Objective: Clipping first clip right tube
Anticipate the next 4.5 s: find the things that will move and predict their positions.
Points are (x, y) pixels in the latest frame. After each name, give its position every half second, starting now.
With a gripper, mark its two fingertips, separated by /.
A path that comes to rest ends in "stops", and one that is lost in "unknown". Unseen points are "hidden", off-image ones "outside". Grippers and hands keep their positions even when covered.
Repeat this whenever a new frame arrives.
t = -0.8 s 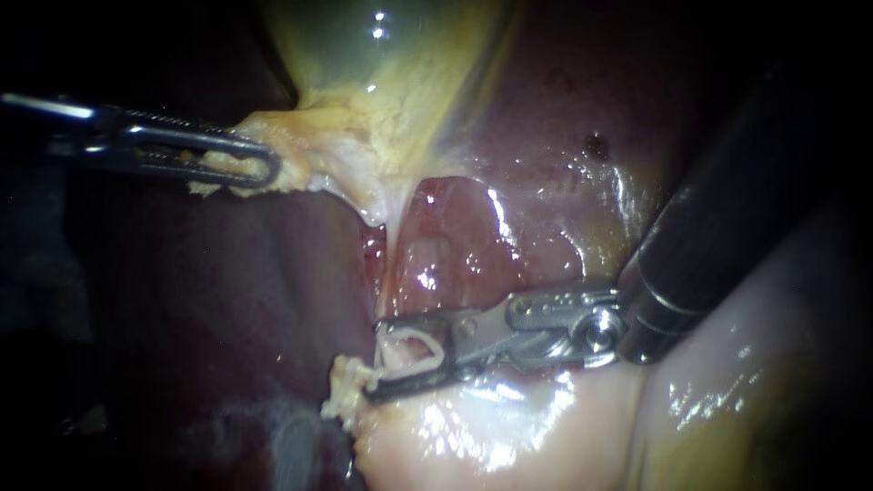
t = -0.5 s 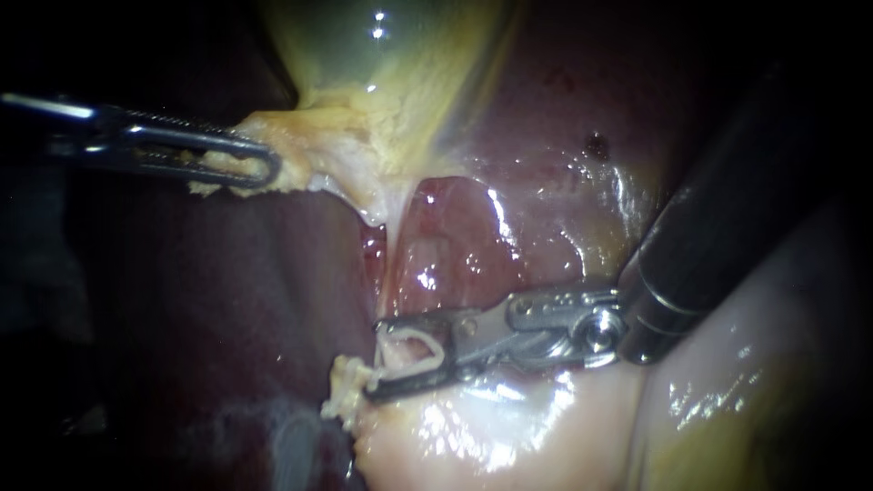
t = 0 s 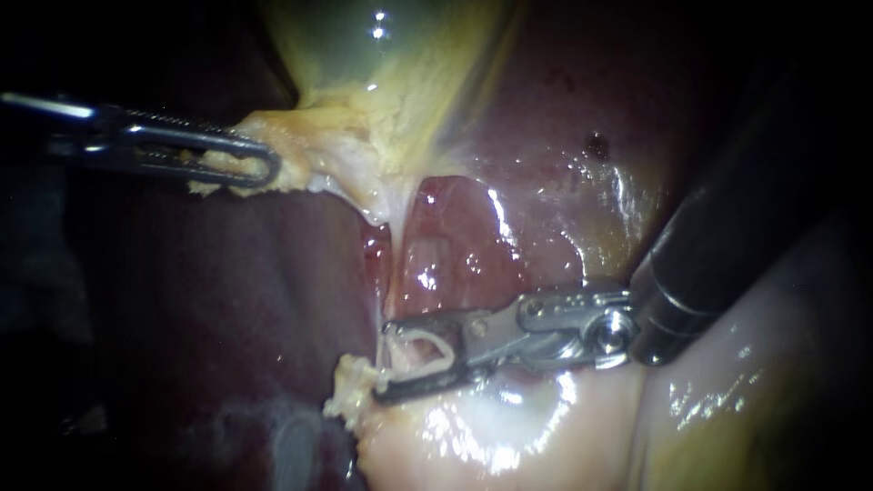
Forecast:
white surgical clip: (419, 356) (418, 361) (432, 355) (449, 346) (467, 337) (448, 350) (421, 369) (398, 382) (398, 373) (398, 367)
thin pink tissue tube: (394, 286) (393, 288) (403, 287) (415, 285) (427, 284) (423, 288) (414, 293) (406, 297) stops
right gripper: (387, 326)/(377, 397) (385, 333)/(377, 404) (399, 327)/(390, 396) (417, 318)/(407, 385) (436, 309)/(424, 375) (414, 322)/(407, 388) (383, 341)/(383, 408) (357, 355)/(362, 421) (355, 351)/(358, 407) (353, 348)/(355, 396)

